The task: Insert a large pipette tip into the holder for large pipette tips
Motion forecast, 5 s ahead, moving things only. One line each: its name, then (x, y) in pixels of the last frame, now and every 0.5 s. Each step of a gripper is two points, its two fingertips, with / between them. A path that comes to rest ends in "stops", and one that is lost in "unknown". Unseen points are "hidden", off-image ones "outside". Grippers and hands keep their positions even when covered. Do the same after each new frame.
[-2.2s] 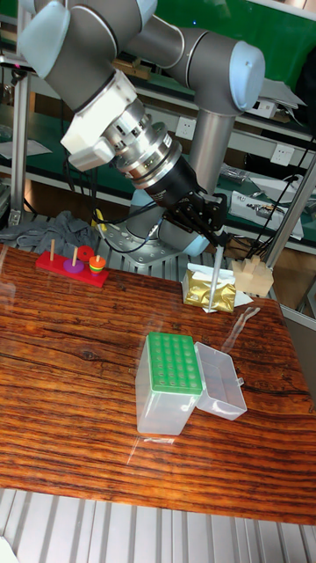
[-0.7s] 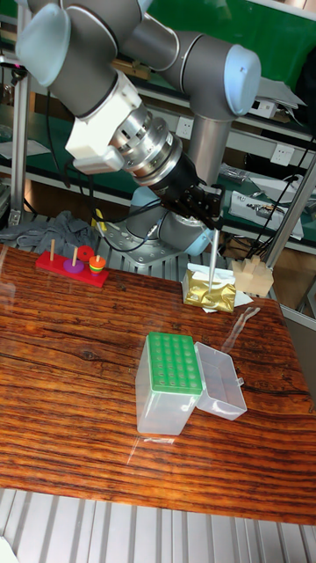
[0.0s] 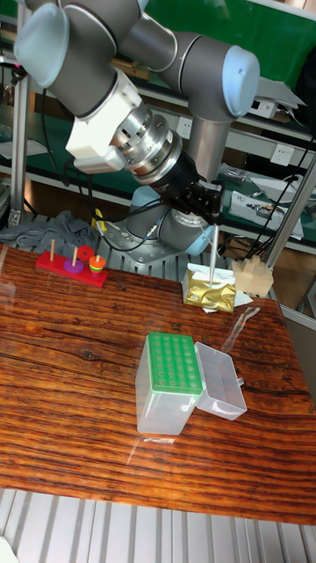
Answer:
large translucent pipette tip: (215, 249) (219, 246) (222, 243) (226, 239) (215, 251) (202, 259) (185, 262) (170, 262) (160, 261) (149, 272) (138, 283)
black two-finger gripper: (214, 224)/(220, 222) (217, 220)/(223, 219) (221, 217)/(227, 215) (225, 214)/(231, 212) (213, 227)/(220, 225) (200, 237)/(207, 236) (184, 242)/(192, 242) (170, 243)/(178, 244) (160, 241)/(169, 242) (143, 249)/(150, 251) (126, 257)/(130, 261)

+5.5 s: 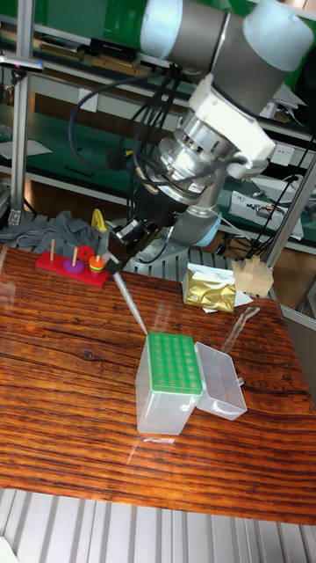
large translucent pipette tip: (126, 294) (106, 281) (86, 268) (72, 259) (81, 266) (91, 266) (97, 266) (100, 267) (102, 268) (104, 277) (105, 286)
black two-finger gripper: (110, 265)/(111, 270) (92, 252)/(94, 257) (75, 239)/(76, 244) (63, 231)/(64, 235) (73, 238)/(74, 242) (86, 237)/(87, 243) (94, 237)/(95, 243) (98, 238)/(99, 244) (101, 239)/(102, 244) (102, 249)/(104, 255) (103, 259)/(105, 265)

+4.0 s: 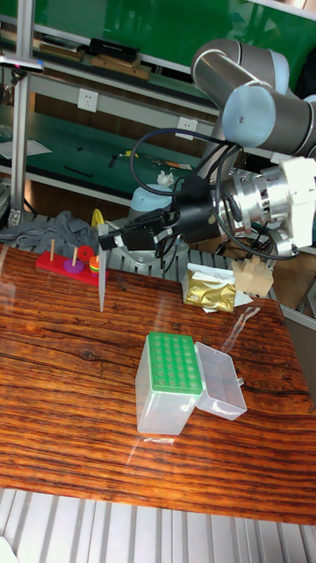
large translucent pipette tip: (102, 268) (104, 277) (105, 286) (112, 289) (122, 288) (134, 288) (146, 291) (156, 295) (166, 300) (168, 306) (171, 313)
black two-finger gripper: (101, 239)/(102, 244) (102, 249)/(104, 255) (103, 259)/(105, 265) (110, 262)/(112, 268) (121, 261)/(123, 267) (135, 261)/(137, 267) (150, 263)/(152, 270) (162, 268)/(163, 275) (173, 274)/(174, 280) (175, 280)/(176, 285) (177, 287)/(178, 293)

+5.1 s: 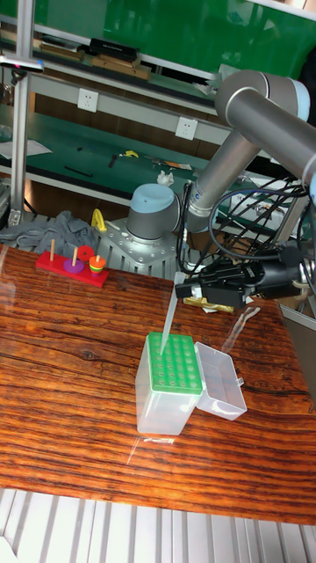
large translucent pipette tip: (171, 313) (171, 317) (170, 322) (168, 331) (166, 340) (164, 346) (162, 356) (158, 378) (156, 396) stops
black two-finger gripper: (177, 287)/(178, 293) (177, 292)/(178, 298) (176, 296)/(177, 302) (173, 306)/(175, 312) (170, 316)/(172, 322) (169, 322)/(170, 328) (167, 328)/(169, 335) (169, 328)/(171, 340) (175, 329)/(178, 345) (199, 336)/(202, 348) (224, 342)/(226, 350)

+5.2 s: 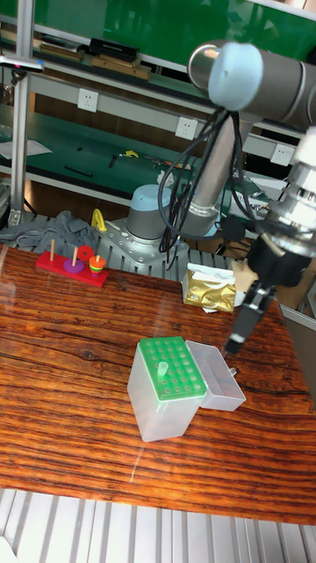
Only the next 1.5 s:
black two-finger gripper: (229, 343)/(231, 351) (246, 334)/(243, 344) (264, 324)/(256, 338) (275, 319)/(264, 334)

